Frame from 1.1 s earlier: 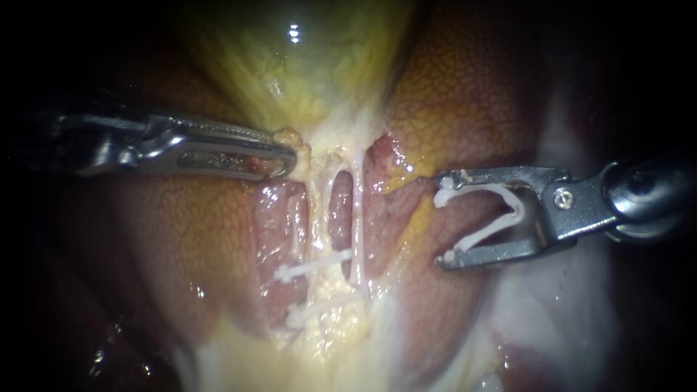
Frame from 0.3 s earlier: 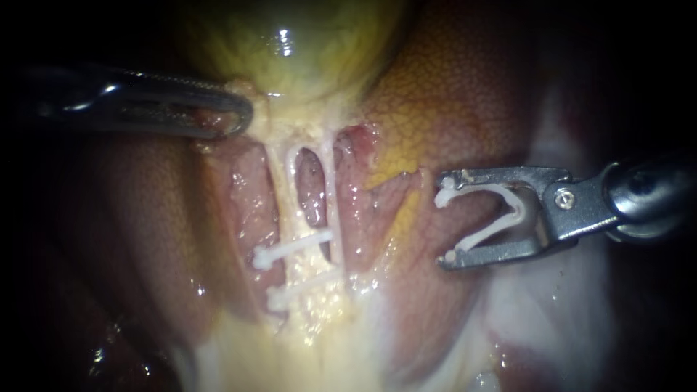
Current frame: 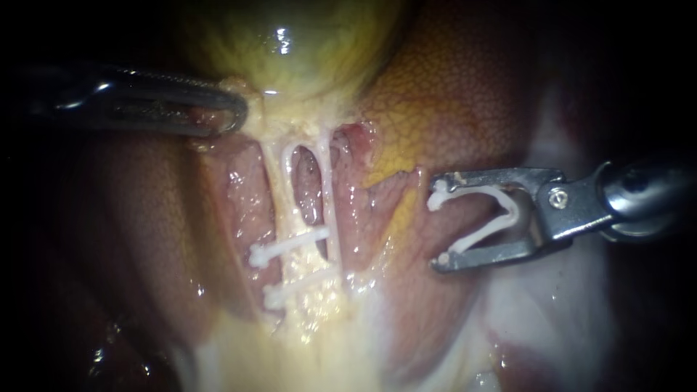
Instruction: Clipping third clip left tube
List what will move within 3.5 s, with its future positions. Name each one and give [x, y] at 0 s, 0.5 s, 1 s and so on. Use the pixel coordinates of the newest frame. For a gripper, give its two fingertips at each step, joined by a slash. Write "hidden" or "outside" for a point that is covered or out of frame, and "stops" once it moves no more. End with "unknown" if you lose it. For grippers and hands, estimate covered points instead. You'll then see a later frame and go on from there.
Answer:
white surgical clip: [474, 221] [423, 229] [374, 220] [352, 219] [331, 217] [309, 216] [290, 207] [279, 203]
left gripper: [247, 106]/[243, 119] [248, 109]/[244, 122] [254, 115]/[249, 128] [256, 118]/[251, 131] [257, 121]/[253, 134] stops
right gripper: [430, 183]/[432, 265] [370, 193]/[380, 274] [328, 188]/[331, 265] [309, 190]/[314, 261] [290, 192]/[298, 258] [271, 194]/[281, 255] [244, 186]/[261, 245] [228, 182]/[249, 238]

